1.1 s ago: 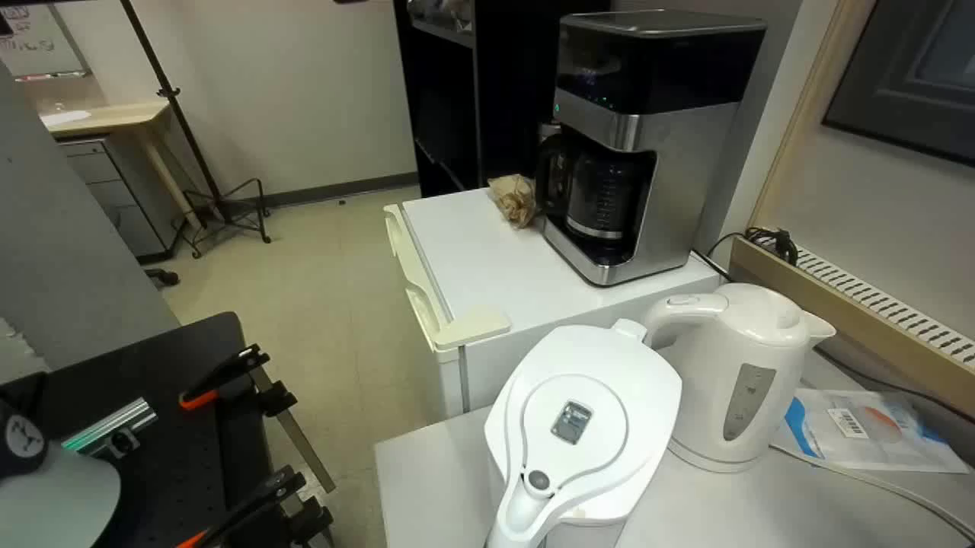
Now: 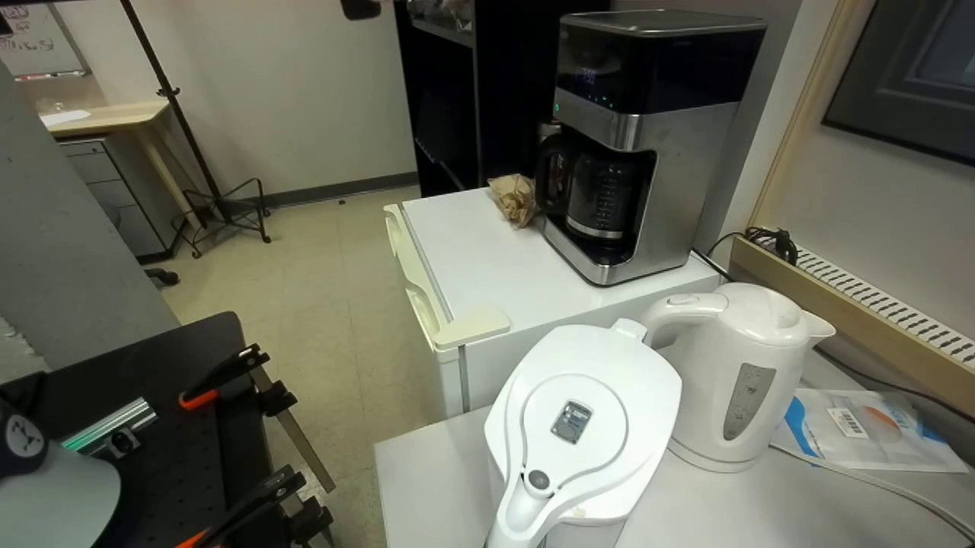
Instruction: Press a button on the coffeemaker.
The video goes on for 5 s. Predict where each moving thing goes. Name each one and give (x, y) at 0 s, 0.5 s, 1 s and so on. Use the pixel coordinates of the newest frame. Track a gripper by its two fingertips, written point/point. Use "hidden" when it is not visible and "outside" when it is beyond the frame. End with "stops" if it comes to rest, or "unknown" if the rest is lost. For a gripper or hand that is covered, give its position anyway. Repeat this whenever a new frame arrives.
gripper: outside/(369, 22) (456, 34)/(391, 58) (477, 89)/(436, 105) (497, 104)/(496, 105) (525, 111)/(524, 111) (558, 112)/(557, 112) (578, 118)/(577, 119) (593, 117)/(592, 118) (602, 116)/(601, 116) stops

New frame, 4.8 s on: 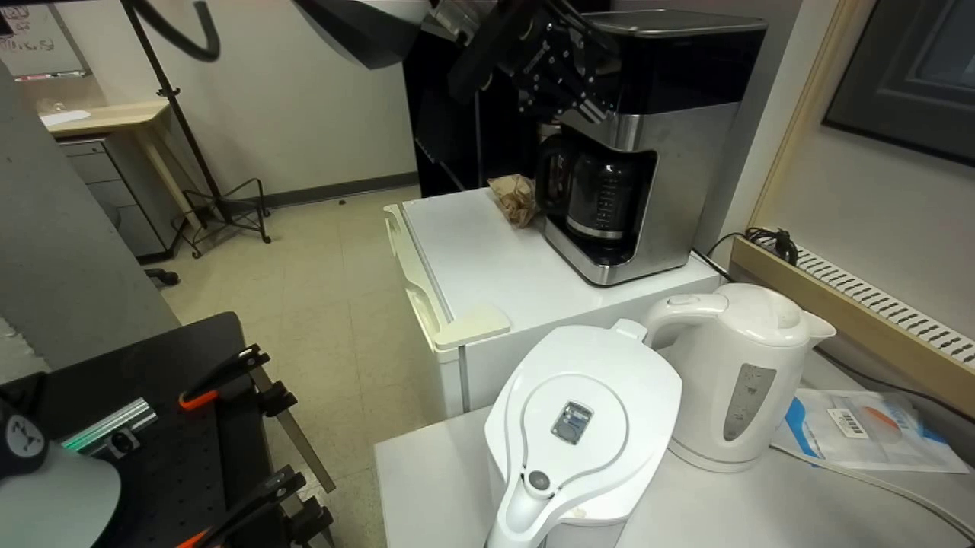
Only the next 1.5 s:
gripper: (602, 116)/(601, 116) (595, 109)/(594, 110) (566, 105)/(565, 106) (542, 102)/(542, 102)

